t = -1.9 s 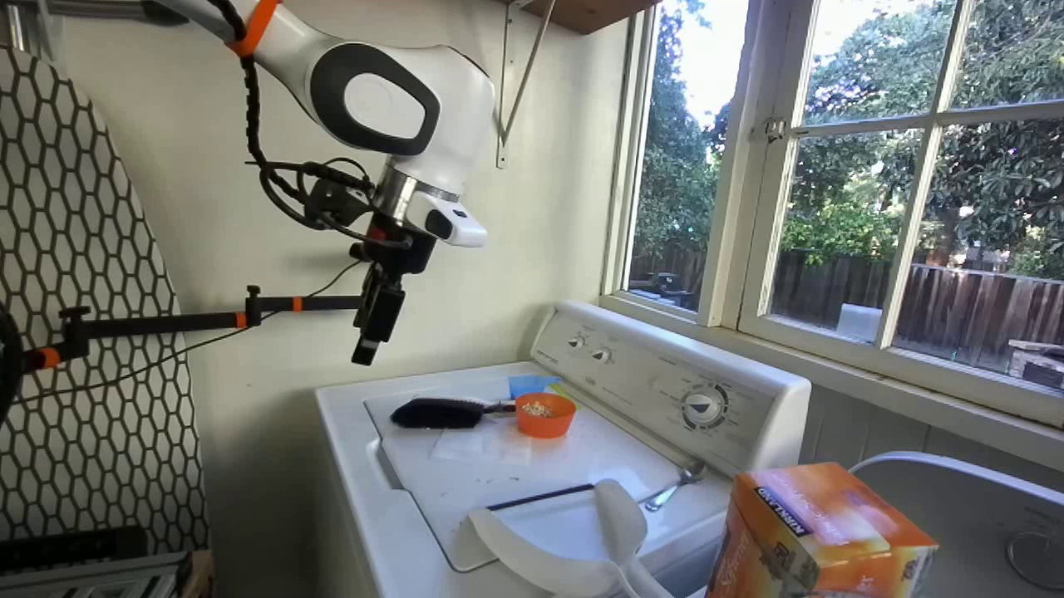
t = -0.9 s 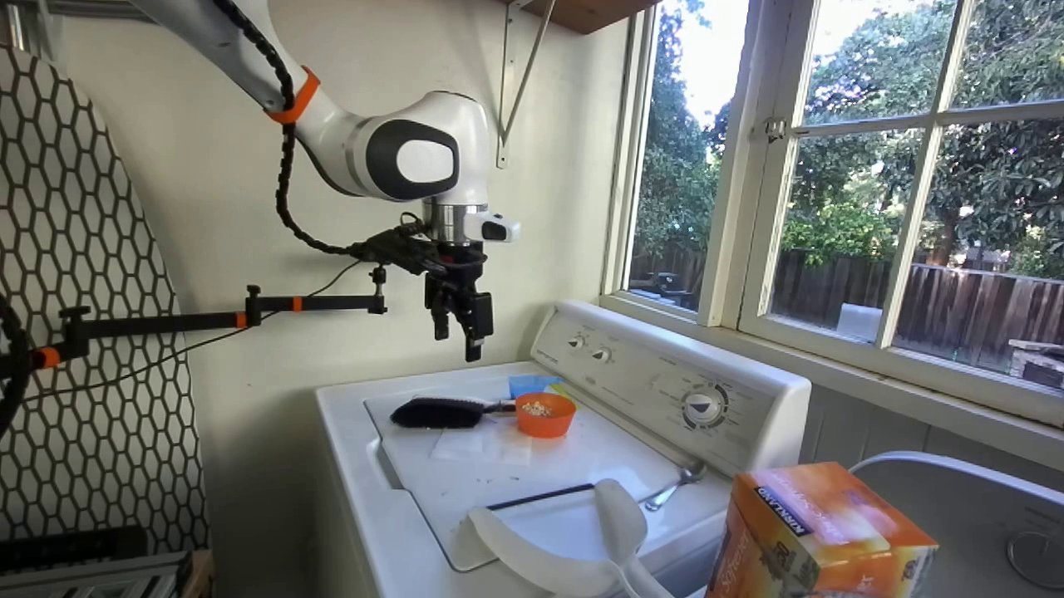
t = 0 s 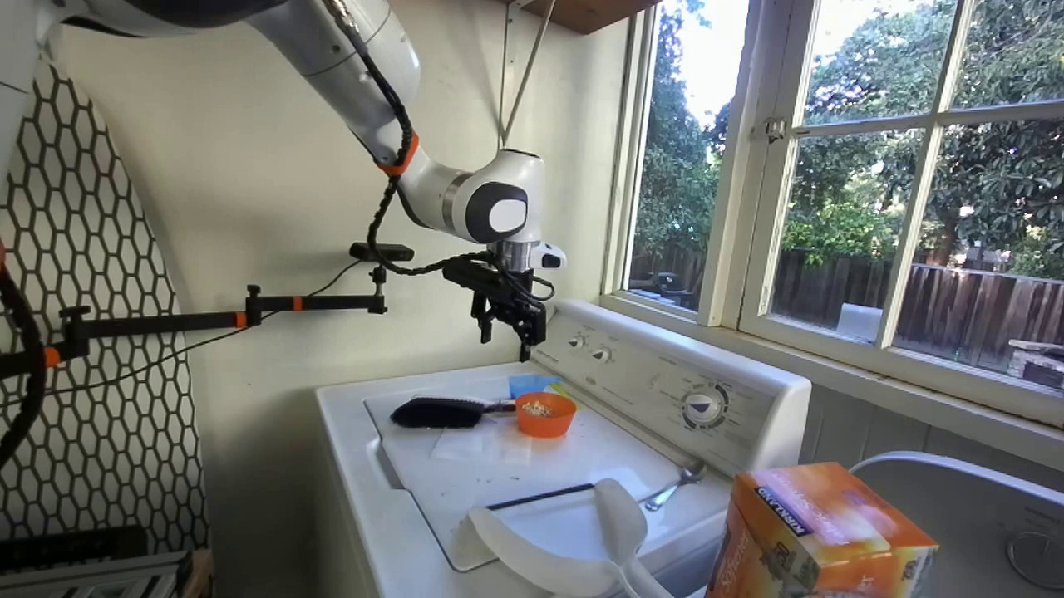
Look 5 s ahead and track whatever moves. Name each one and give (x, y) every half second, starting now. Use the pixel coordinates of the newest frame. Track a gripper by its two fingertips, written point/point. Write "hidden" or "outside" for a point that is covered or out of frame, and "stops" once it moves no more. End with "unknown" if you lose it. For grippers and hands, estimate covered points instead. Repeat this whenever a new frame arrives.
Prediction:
gripper: (524, 361)/(488, 344) (526, 358)/(490, 341) (545, 360)/(520, 337) (545, 367)/(525, 344) (546, 380)/(526, 359) (562, 386)/(539, 368) (568, 388)/(545, 371) (574, 390)/(550, 373) (573, 393)/(548, 376) (569, 394)/(542, 378) (561, 399)/(541, 387)

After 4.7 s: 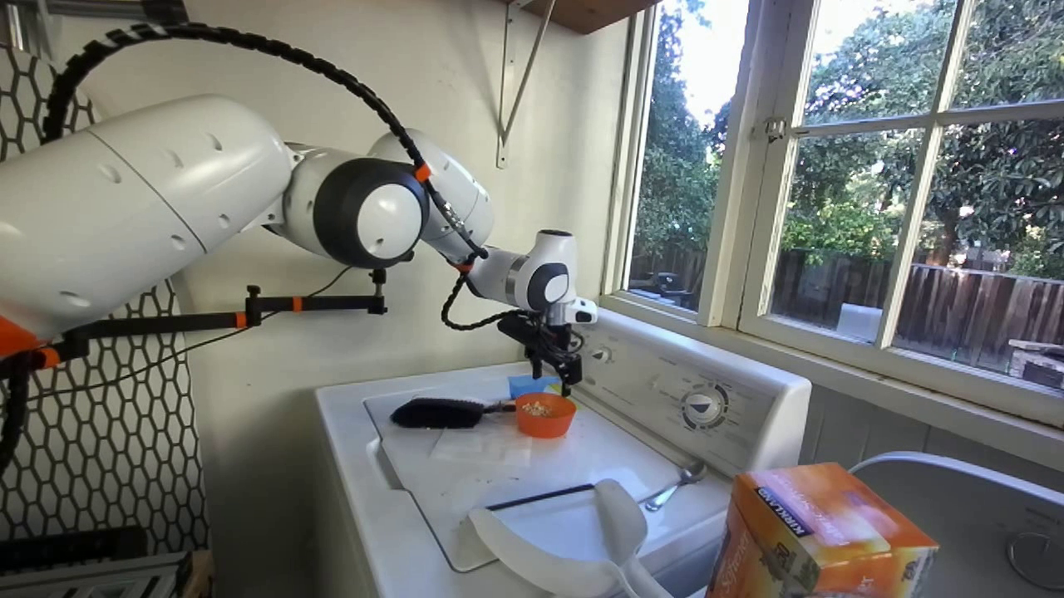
blue measuring cup: (529, 390) (532, 389) (543, 384) (555, 378) (560, 359) (554, 343) (525, 345) (493, 356) (477, 374) (471, 391) (466, 395)
gripper: (566, 396)/(539, 379) (558, 399)/(543, 390) (556, 392)/(553, 390) (570, 385)/(567, 383) (584, 361)/(580, 359) (574, 344)/(571, 342) (545, 346)/(542, 344) (513, 356)/(510, 355) (499, 374)/(496, 372) (492, 389)/(489, 388) (488, 392)/(485, 391)

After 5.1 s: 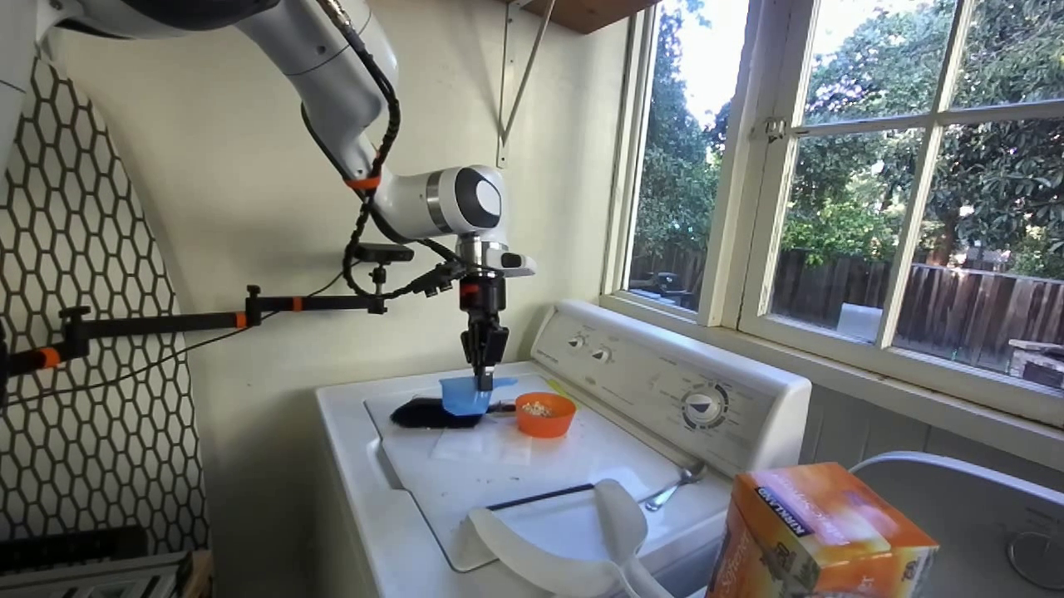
blue measuring cup: (465, 395) (469, 392) (477, 394) (477, 393) (477, 392) (477, 391) (478, 387) (482, 384) stops
gripper: (488, 391)/(485, 391) (493, 385)/(490, 385) (500, 384)/(497, 385) (501, 383)/(497, 385) (498, 382)/(495, 383) (501, 380)/(497, 382) (500, 373)/(496, 376) (505, 366)/(501, 370) (509, 369)/(505, 373) (507, 363)/(503, 368) (506, 360)/(503, 365)

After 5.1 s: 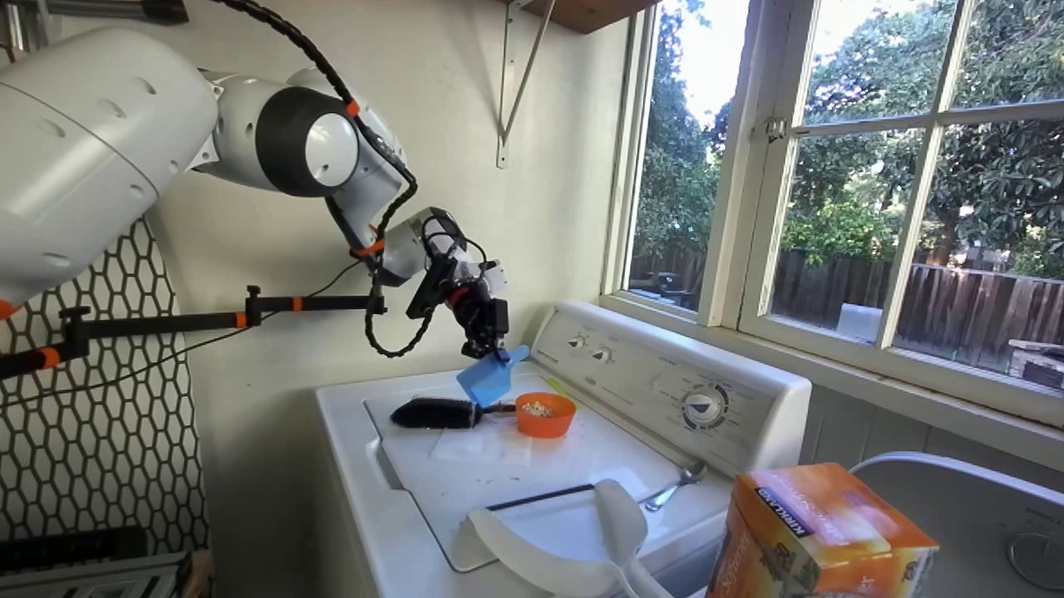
blue measuring cup: (487, 380) (490, 377) (492, 374) (492, 372) (495, 367) (498, 366) (500, 366) (503, 366) (505, 367) (511, 373) (517, 380)
gripper: (507, 360)/(504, 364) (509, 358)/(506, 363) (512, 354)/(509, 359) (512, 350)/(509, 356) (513, 345)/(511, 350) (516, 343)/(513, 349) (518, 343)/(516, 348) (521, 342)/(518, 347) (523, 343)/(521, 348) (526, 358)/(523, 362) (534, 364)/(531, 368)

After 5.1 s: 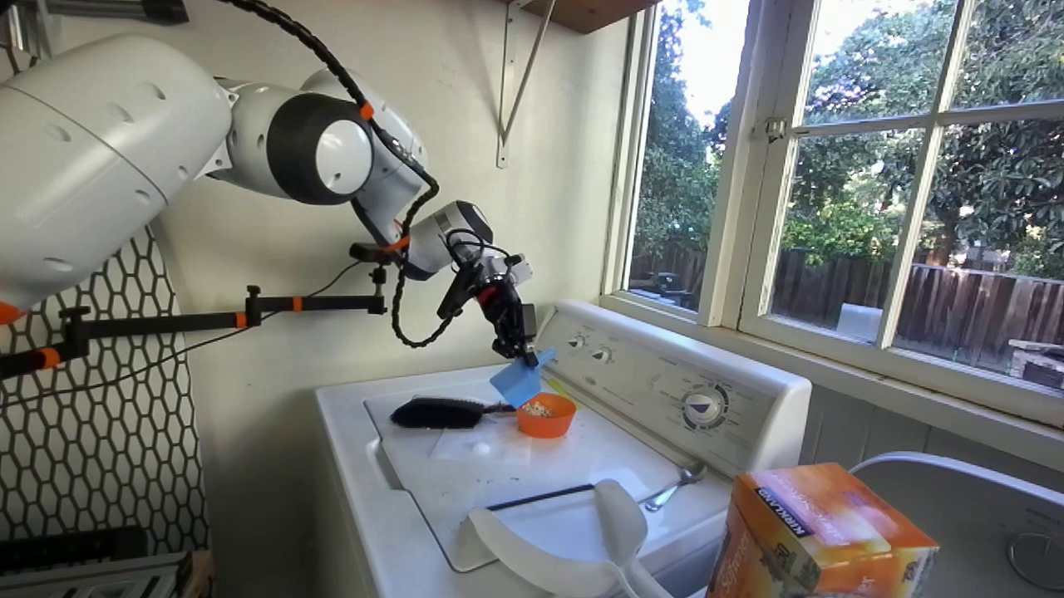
blue measuring cup: (519, 382) (521, 382) (523, 382) (526, 383) (530, 385) (534, 392) (537, 401) (539, 404) (545, 405) (558, 411) (571, 422)
gripper: (536, 364)/(533, 368) (538, 363)/(536, 366) (540, 368)/(537, 370) (541, 373)/(539, 374) (545, 374)/(543, 375) (546, 383)/(545, 383) (546, 394)/(546, 394) (545, 400)/(546, 399) (544, 400)/(545, 399) (558, 407)/(561, 406) (567, 419)/(570, 417)

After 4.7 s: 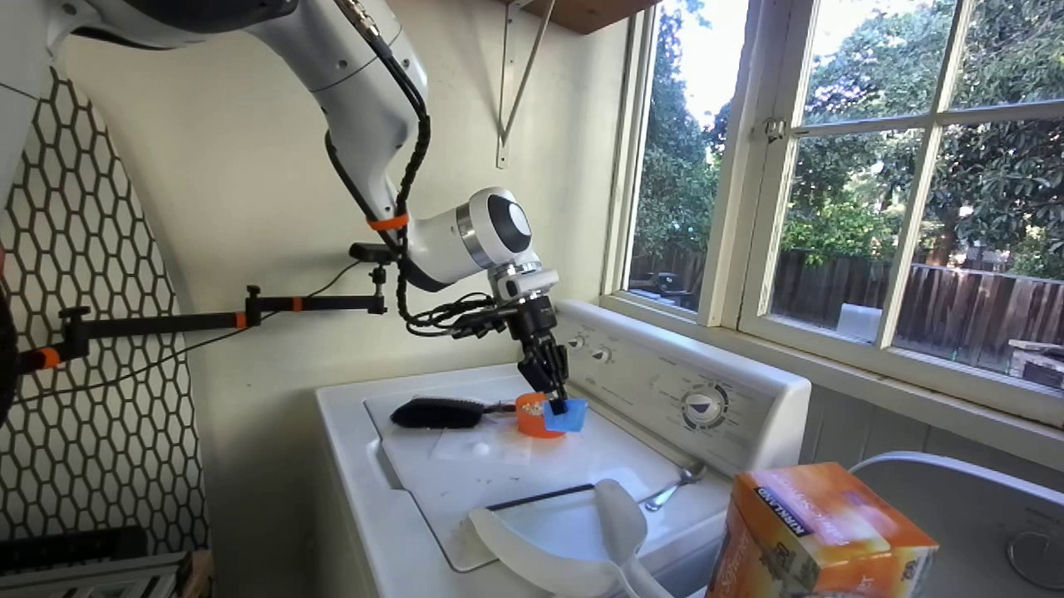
blue measuring cup: (565, 415) (575, 427) (583, 438) (590, 445) (593, 448) (592, 451) stops
gripper: (563, 412)/(566, 410) (569, 426)/(573, 423) (575, 441)/(579, 438) (580, 452)/(585, 448) (581, 455)/(586, 452) (580, 458)/(585, 454) (575, 460)/(586, 453) (571, 454)/(604, 430) (571, 429)/(607, 398) (560, 413)/(588, 384) (540, 422)/(558, 394)

